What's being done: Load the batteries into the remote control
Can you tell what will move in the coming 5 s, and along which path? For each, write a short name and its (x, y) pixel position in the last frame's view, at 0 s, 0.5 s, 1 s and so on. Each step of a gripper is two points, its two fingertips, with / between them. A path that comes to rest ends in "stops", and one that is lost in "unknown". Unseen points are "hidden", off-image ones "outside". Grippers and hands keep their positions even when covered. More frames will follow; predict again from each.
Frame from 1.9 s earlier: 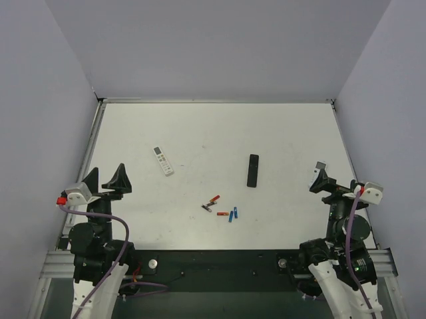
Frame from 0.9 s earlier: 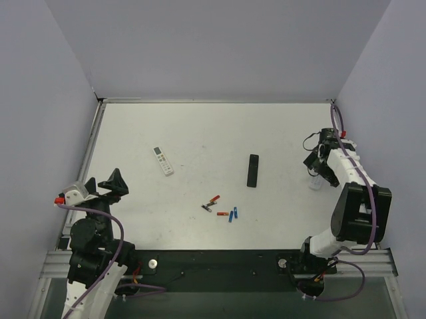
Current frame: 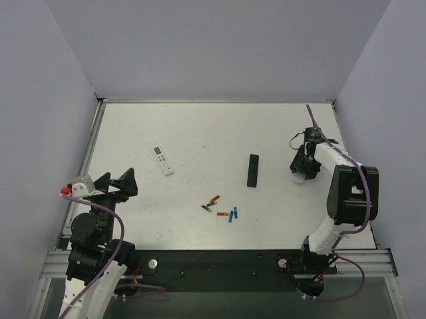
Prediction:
white remote control: (302, 167) (245, 162) (206, 176) (195, 188) (187, 185) (179, 187) (179, 187) (192, 174) (186, 175) (184, 180) (184, 182)
white battery cover: hidden hidden hidden hidden (191, 195) (183, 197) (184, 197) (197, 187) (193, 189) (192, 193) (190, 195)
robot's left gripper: (109, 173)/(131, 168) (160, 170)/(176, 169) (187, 165)/(195, 170) (192, 165)/(197, 170) (184, 168)/(189, 168) (171, 177)/(179, 172) (170, 177)/(179, 172) (165, 165)/(178, 168) (184, 162)/(190, 169) (184, 160)/(187, 166) (184, 164)/(185, 165)
robot's right gripper: (295, 174)/(303, 177) (239, 170)/(246, 171) (204, 189)/(206, 185) (195, 201)/(196, 198) (194, 201)/(199, 192) (183, 202)/(194, 190) (185, 201)/(186, 199) (194, 189)/(196, 188) (190, 191)/(191, 190) (190, 196)/(190, 195) (191, 202)/(194, 193)

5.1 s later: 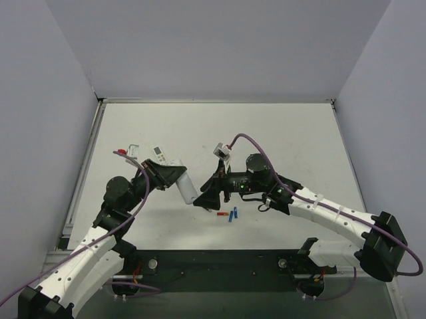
white remote control: (184, 182) (183, 197) (183, 198) (183, 198) (183, 199) (182, 201) (182, 201) (180, 200) (177, 198) (176, 198) (174, 202)
white battery cover: (190, 195) (188, 208) (188, 209) (188, 209) (187, 211) (187, 212) (186, 212) (184, 211) (183, 209) (184, 207) hidden
robot's left gripper: (183, 167)/(185, 166) (182, 185)/(185, 182) (182, 185)/(185, 182) (183, 185)/(186, 183) (182, 188)/(185, 186) (182, 189)/(185, 186) (182, 189)/(185, 186) (179, 189)/(183, 186) (176, 188)/(179, 185) (175, 185)/(178, 183) (174, 192)/(178, 189)
robot's right gripper: (194, 202)/(199, 190) (201, 216)/(201, 194) (194, 213)/(193, 201) (192, 211)/(192, 203) (190, 212)/(190, 205) (190, 214)/(189, 207) (188, 213)/(188, 209) (187, 209)/(187, 208) (185, 206)/(185, 205) (185, 204)/(185, 203) (189, 199)/(189, 198)

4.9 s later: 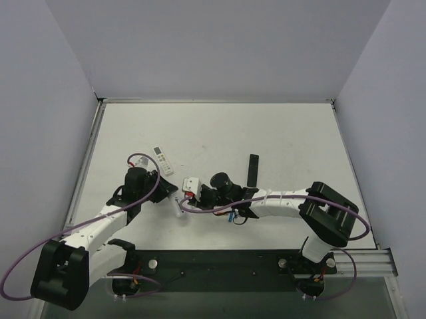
blue battery: (230, 217) (230, 217) (230, 216) (230, 216) (230, 216) (230, 216) (230, 216) (230, 216) (228, 217) (217, 198) (189, 196)
robot's left gripper: (173, 190)/(177, 187) (171, 194)/(175, 191) (167, 185)/(171, 183) (165, 186)/(168, 186) (169, 190)/(172, 190) (171, 191)/(174, 191) (171, 190)/(174, 190) (171, 191)/(174, 190) (172, 191)/(175, 190) (173, 189)/(175, 188) (173, 184)/(175, 184)
robot's right gripper: (188, 202)/(188, 201) (191, 197)/(192, 194) (211, 186)/(220, 179) (241, 205)/(249, 203) (237, 211)/(240, 210) (233, 211)/(236, 210) (230, 212)/(231, 212) (228, 213)/(229, 213) (227, 214)/(227, 214) (214, 192)/(214, 192) (181, 190)/(182, 190)

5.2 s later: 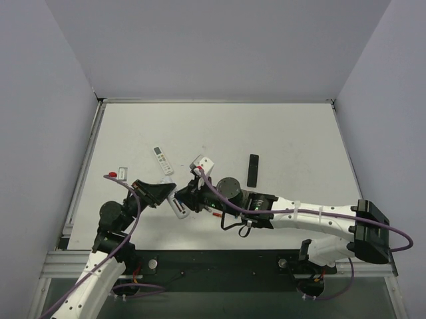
blue battery: (177, 195) hidden hidden hidden hidden hidden (214, 227) (214, 225) hidden hidden hidden
robot's left gripper: (173, 184)/(174, 183) (171, 183)/(173, 182) (171, 182)/(173, 181) (170, 181)/(173, 181) (170, 180)/(172, 180) (170, 181)/(173, 181) (172, 184)/(175, 183) (170, 189)/(173, 188) (171, 191)/(174, 190) (173, 193)/(176, 192) (175, 191)/(177, 190)
robot's right gripper: (176, 195)/(176, 194) (176, 198)/(177, 197) (176, 199)/(176, 199) (176, 197)/(177, 196) (178, 196)/(179, 195) (179, 196)/(180, 196) (195, 197)/(199, 194) (221, 226)/(226, 221) (219, 234)/(223, 230) (217, 230)/(218, 229) (208, 217)/(208, 217)

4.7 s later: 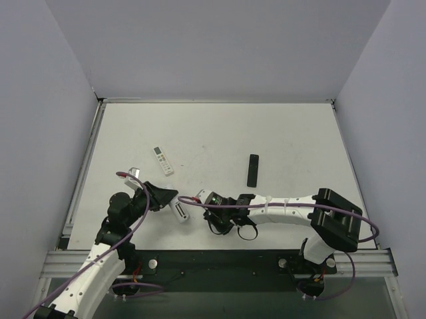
white remote control: (176, 204) (180, 200) (182, 197) (183, 195) (184, 195) (185, 197) (185, 196) (185, 196) (188, 200) (190, 205) (191, 208)
blue battery: hidden (193, 205) hidden hidden hidden hidden hidden hidden (193, 208) (193, 211) (194, 214)
robot's left gripper: (174, 192)/(176, 191) (176, 188)/(178, 187) (180, 181)/(181, 180) (180, 180)/(180, 179) (181, 181)/(181, 180) (182, 182)/(183, 181) (182, 181)/(182, 180) (181, 182)/(181, 180) (183, 186)/(183, 183) (189, 194)/(190, 191) (191, 193)/(191, 191)
robot's right gripper: (219, 230)/(219, 229) (202, 215)/(203, 214) (200, 215)/(200, 214) (196, 210)/(196, 210) (195, 209)/(195, 208) (195, 208)/(195, 208) (193, 208)/(195, 206) (190, 210)/(196, 204) (193, 208)/(199, 196) (205, 219)/(203, 207) (198, 220)/(196, 211)

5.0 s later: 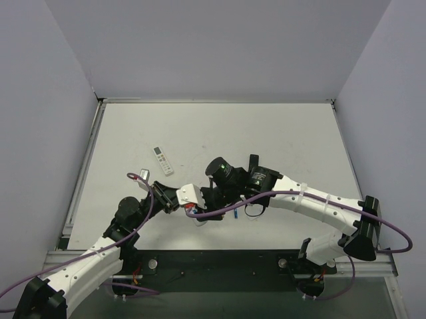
white remote control: (191, 208) (191, 208) (192, 209) (191, 209) (191, 210) (188, 210) (184, 211) (180, 212) (172, 211) (169, 213) (168, 214)
blue battery: (194, 214) (194, 214) (194, 215) (194, 215) (194, 216) (192, 215) (188, 217) (184, 218) (177, 217) (173, 218) (173, 219)
blue battery: (236, 213) (236, 213) (236, 213) (236, 213) (236, 213) (236, 213) (236, 213) (236, 213) hidden hidden (222, 213)
robot's left gripper: (191, 193)/(191, 190) (191, 194)/(192, 191) (191, 194)/(192, 192) (190, 195)/(191, 193) (189, 197)/(190, 194) (188, 197)/(190, 194) (180, 199)/(183, 197) (177, 202)/(180, 200) (168, 199)/(172, 197) (164, 202)/(168, 200) (164, 203)/(168, 201)
robot's right gripper: (198, 219)/(196, 211) (196, 219)/(195, 213) (196, 219)/(195, 215) (195, 219)/(195, 217) (189, 216)/(189, 215) (188, 213)/(188, 213) (219, 202)/(225, 194) (242, 207)/(245, 197) (242, 213)/(242, 203) (233, 214)/(233, 204) (230, 213)/(231, 204)

